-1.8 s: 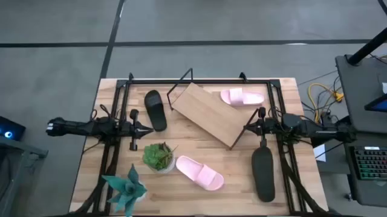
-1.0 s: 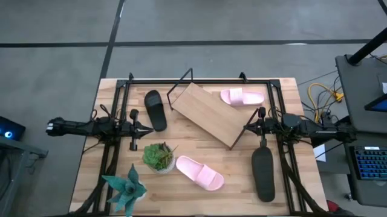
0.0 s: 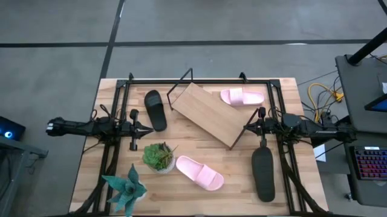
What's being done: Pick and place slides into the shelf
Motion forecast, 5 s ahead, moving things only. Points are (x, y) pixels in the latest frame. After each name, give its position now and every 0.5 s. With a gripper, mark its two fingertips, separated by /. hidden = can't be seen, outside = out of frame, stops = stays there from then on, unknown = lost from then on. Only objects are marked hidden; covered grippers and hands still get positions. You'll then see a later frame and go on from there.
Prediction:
robot's right gripper: (243, 127)/(243, 127) (243, 127)/(243, 127) (243, 127)/(243, 127) (243, 127)/(243, 127) (243, 127)/(243, 127) (243, 126)/(243, 126) (244, 125)/(244, 125) (243, 127)/(243, 127) (242, 133)/(242, 133) (245, 136)/(245, 136) (250, 140)/(250, 140)

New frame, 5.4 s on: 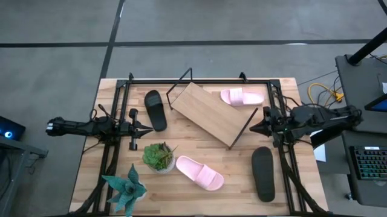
robot's right gripper: (248, 129)/(248, 129) (244, 114)/(244, 114) (240, 93)/(242, 90) (241, 80)/(246, 77) (242, 80)/(248, 78) (241, 88)/(246, 86) (239, 93)/(245, 93) (236, 95)/(241, 94) (235, 94)/(238, 94) (235, 96)/(236, 96) (236, 92)/(236, 92)

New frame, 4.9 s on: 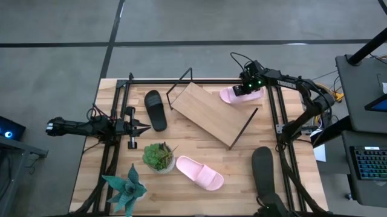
pink slide: (241, 94) (245, 86) (244, 84) (240, 93) (234, 106) (231, 114) (232, 117) (232, 121) stops
robot's right gripper: (236, 93)/(236, 93) (238, 86)/(238, 86) (240, 85)/(240, 85) (238, 94)/(238, 94) (235, 108)/(235, 108) (232, 115)/(232, 115) (231, 121)/(231, 120) (230, 123)/(230, 123) (230, 124)/(230, 124) (231, 125)/(233, 123) (232, 124)/(235, 121)

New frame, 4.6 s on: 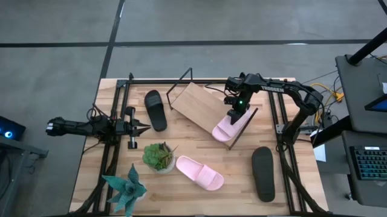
robot's right gripper: (232, 124)/(234, 122) (232, 123)/(235, 120) (233, 112)/(237, 107) (229, 113)/(232, 106) (223, 121)/(228, 114) (219, 129)/(224, 122) (221, 134)/(225, 126) (223, 135)/(227, 127) (224, 132)/(228, 125) (225, 133)/(229, 125) (228, 133)/(229, 131)

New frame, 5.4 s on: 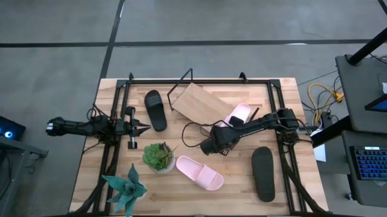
pink slide: (200, 173) (200, 173) (200, 173) (200, 173) (200, 173) (200, 173) (200, 173) (200, 173) (200, 173) (200, 171) (200, 162)
robot's right gripper: (232, 133)/(232, 133) (231, 133)/(232, 133) (216, 131)/(218, 127) (221, 143)/(222, 141) (226, 160)/(228, 155) (219, 174)/(219, 165) (217, 182)/(216, 175) (214, 182)/(212, 176) (210, 174)/(209, 169) (209, 172)/(209, 171) (212, 166)/(212, 166)

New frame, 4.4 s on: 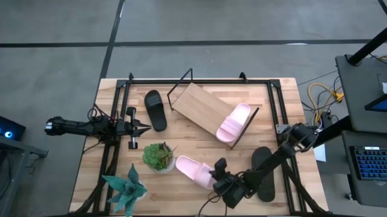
pink slide: (200, 172) (200, 163) (201, 154) (198, 138) (199, 128) (200, 127) (199, 130) (195, 140) (192, 151) (184, 162) (176, 168)
robot's left gripper: (152, 127)/(152, 128) (152, 127)/(152, 128) (150, 122)/(151, 127) (160, 119)/(161, 127) (181, 119)/(181, 126) (190, 115)/(190, 122) (195, 120)/(195, 121) (195, 126)/(195, 128) (195, 134)/(194, 135) (188, 148)/(188, 149) (183, 153)/(183, 154)
robot's right gripper: (209, 172)/(209, 172) (213, 167)/(213, 166) (215, 154)/(215, 153) (210, 136)/(210, 135) (212, 128)/(212, 127) (213, 127)/(213, 127) (213, 127)/(213, 127) (217, 141)/(217, 141) (227, 152)/(227, 152) (226, 161)/(227, 157) (213, 158)/(215, 150)

